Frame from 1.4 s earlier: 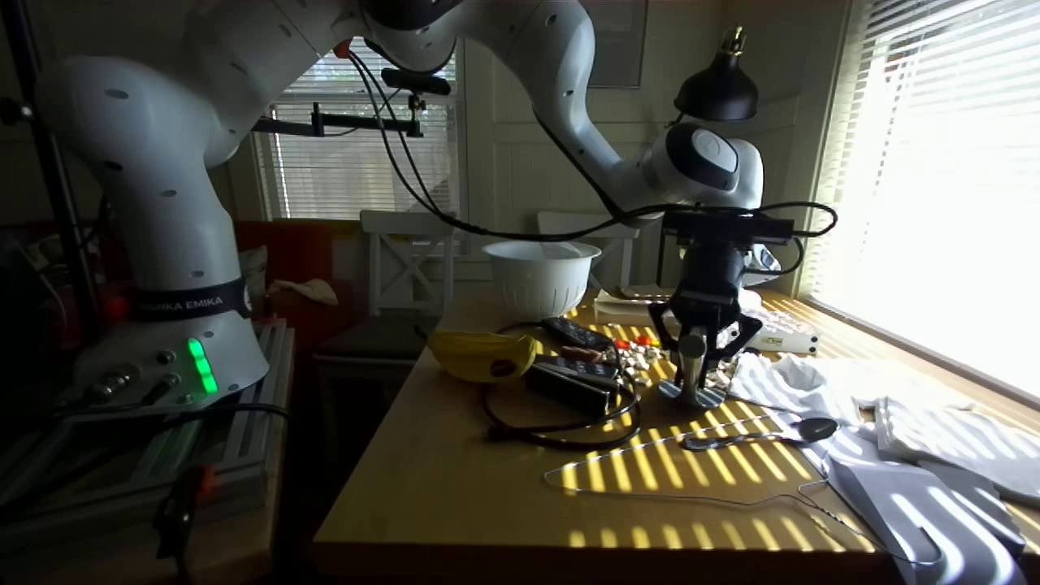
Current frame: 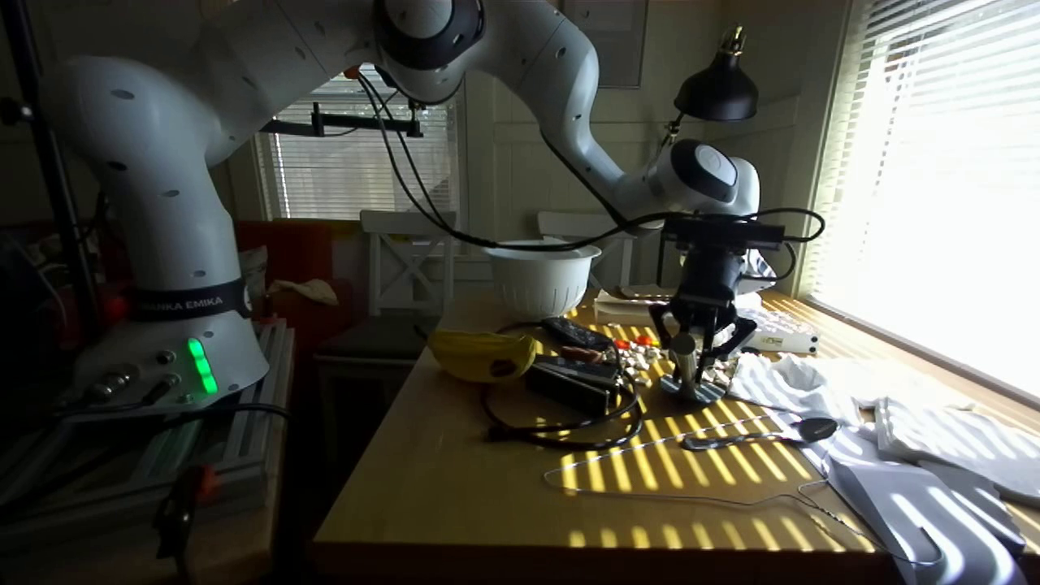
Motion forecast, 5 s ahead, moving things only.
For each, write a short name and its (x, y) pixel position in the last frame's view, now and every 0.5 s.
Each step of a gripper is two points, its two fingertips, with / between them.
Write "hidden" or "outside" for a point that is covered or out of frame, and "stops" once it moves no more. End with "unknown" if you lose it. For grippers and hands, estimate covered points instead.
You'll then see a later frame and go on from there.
black spatula with metal handle: (689, 372) (691, 365) (694, 357) (696, 350) (700, 346) (705, 340) (729, 316) (744, 265) (749, 246) (751, 236) (742, 232)
small pale food pieces: (702, 369) (701, 363) (701, 357) (701, 352) (702, 349) (704, 345) (702, 319) (699, 288) (699, 266) (693, 253) (681, 248)
gripper: (698, 384)/(680, 380) (704, 371)/(687, 369) (711, 364)/(695, 362) (699, 359)/(684, 357) (690, 356)/(676, 354) (713, 355)/(699, 354) (739, 321)/(723, 320) (746, 275)/(731, 276) (748, 255)/(735, 257) (754, 245)/(742, 246) (746, 245)/(734, 247)

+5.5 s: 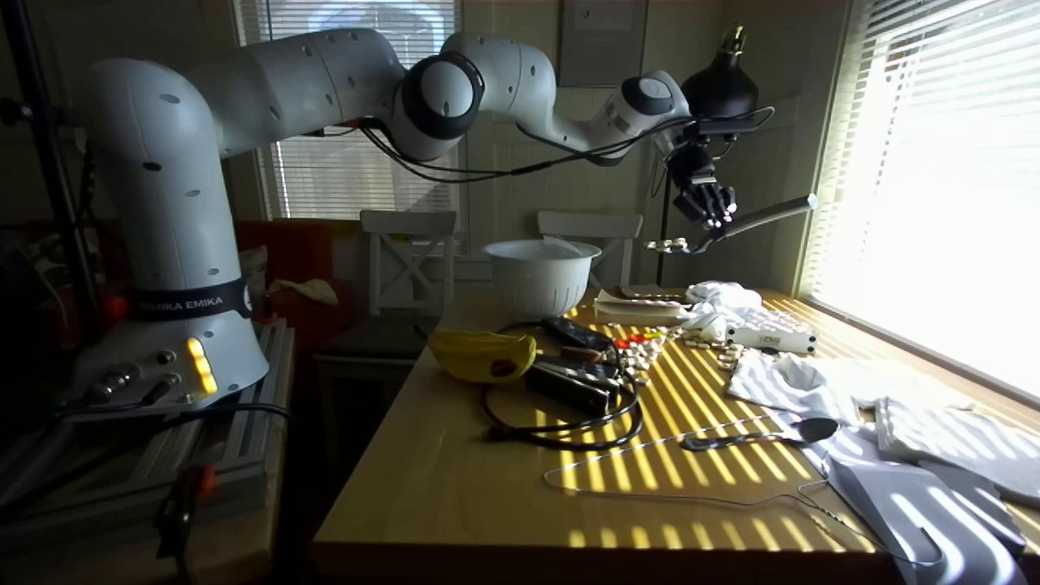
black spatula with metal handle: (733, 228) (723, 224) (713, 219) (711, 220) (704, 223) (691, 230) (685, 231) (679, 228) (671, 223) (663, 218) (662, 222)
small pale food pieces: (668, 244) (654, 240) (643, 237) (641, 238) (636, 242) (629, 244) (625, 243) (622, 240) stops
gripper: (730, 235)/(722, 237) (719, 231)/(713, 232) (711, 222)/(709, 223) (710, 226)/(707, 227) (706, 226)/(704, 227) (694, 231)/(694, 232) (686, 233)/(687, 235) (681, 230)/(683, 232) (672, 227)/(676, 228) stops

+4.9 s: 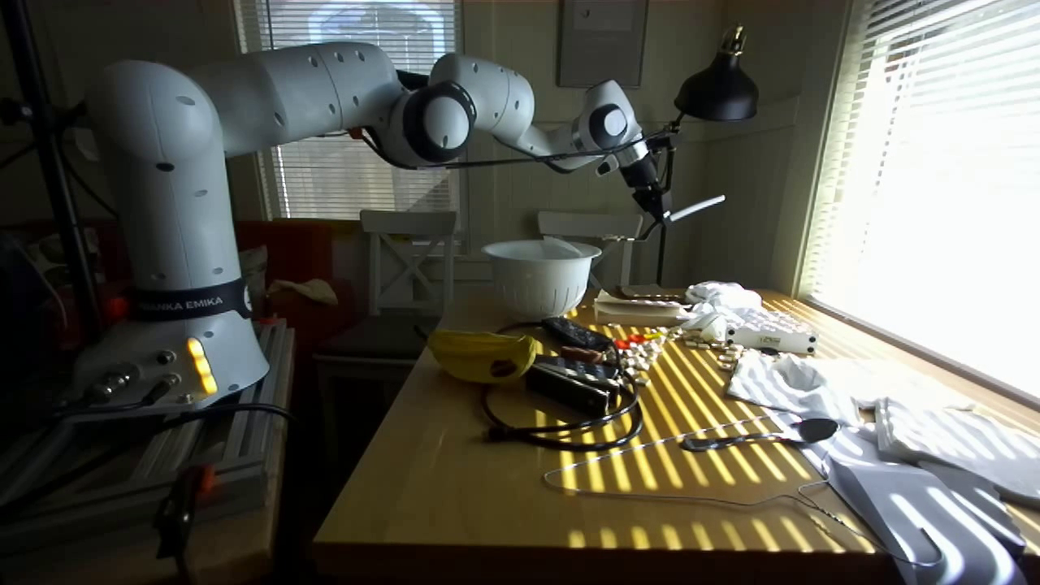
black spatula with metal handle: (663, 221) (652, 226) (638, 226) (623, 227) (608, 228) (629, 237) (650, 246) (670, 255) (680, 256) (686, 249) (686, 235)
small pale food pieces: (618, 237) (608, 242) hidden hidden hidden hidden hidden (620, 270) (626, 271) (626, 264) (623, 250)
gripper: (665, 224)/(669, 224) (653, 229)/(658, 229) (644, 223)/(649, 223) (615, 226)/(621, 226) (610, 230)/(616, 230) (635, 234)/(640, 235) (653, 244)/(658, 245) (675, 256)/(679, 258) (686, 258)/(689, 260) (687, 252)/(689, 254) (690, 239)/(692, 240)

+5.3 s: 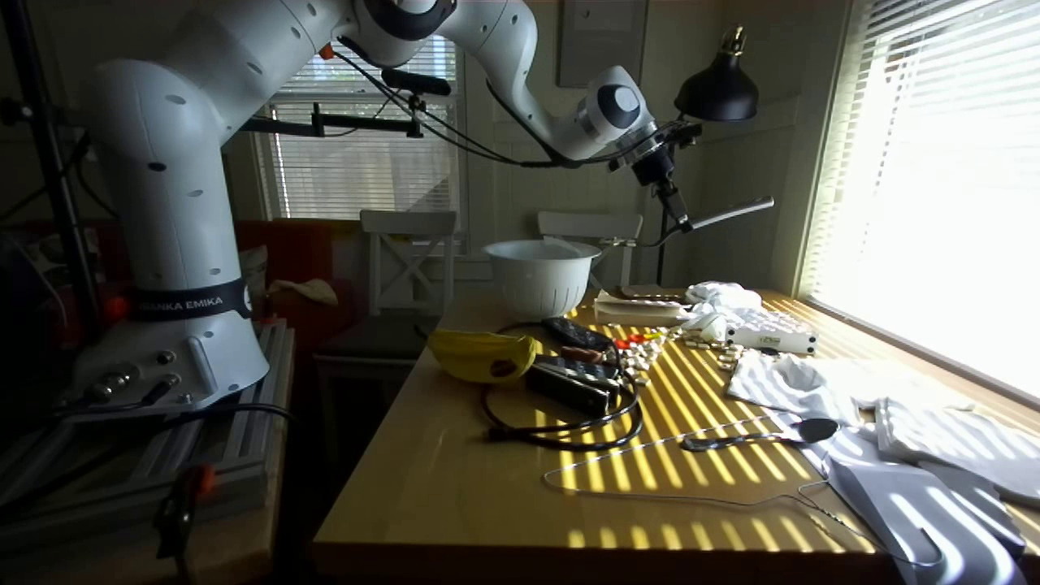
black spatula with metal handle: (686, 228) (660, 214) (619, 211) (611, 198) (608, 187) (637, 194) (651, 235) (646, 277) (642, 300) (641, 323) (640, 345)
small pale food pieces: (621, 242) (601, 233) (570, 237) hidden hidden hidden hidden hidden hidden hidden hidden
gripper: (688, 229)/(690, 230) (664, 217)/(666, 217) (626, 212)/(630, 210) (612, 189)/(616, 186) (615, 182)/(618, 180) (646, 190)/(647, 191) (658, 238)/(654, 243) (651, 292)/(643, 298) (646, 302)/(638, 308) (642, 340)/(634, 346) (666, 325)/(647, 342)

